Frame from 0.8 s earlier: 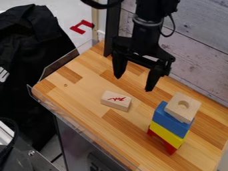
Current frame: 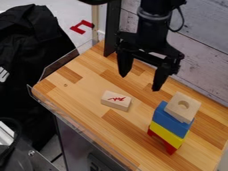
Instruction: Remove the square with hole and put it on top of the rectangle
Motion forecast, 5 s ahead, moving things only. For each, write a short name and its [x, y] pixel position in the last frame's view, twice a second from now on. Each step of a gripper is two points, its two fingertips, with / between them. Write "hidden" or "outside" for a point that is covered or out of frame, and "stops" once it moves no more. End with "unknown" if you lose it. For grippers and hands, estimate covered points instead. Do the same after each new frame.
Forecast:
wooden square block with hole: [183, 107] [183, 107] [183, 107] [183, 107] [183, 107] [183, 107] [183, 107] [183, 107] [183, 107] [183, 107] [165, 98]
black robot gripper: [123, 76]/[155, 90] [138, 82]/[170, 97] [152, 87]/[185, 104] [159, 91]/[193, 109] [161, 93]/[196, 111] [163, 95]/[198, 114] [164, 98]/[198, 117] [163, 101]/[197, 120] [164, 104]/[196, 121] [164, 106]/[196, 122] [148, 98]/[177, 111]

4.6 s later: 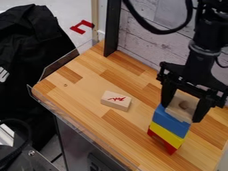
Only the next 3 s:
wooden square block with hole: [183, 107] [160, 96] [138, 85] [118, 79] [114, 91] [112, 93] [111, 95]
black robot gripper: [165, 106]/[196, 122] [144, 96]/[172, 109] [123, 86]/[149, 95] [104, 80]/[128, 87] [100, 92]/[123, 100] [99, 95]/[121, 102] [98, 96]/[122, 103]

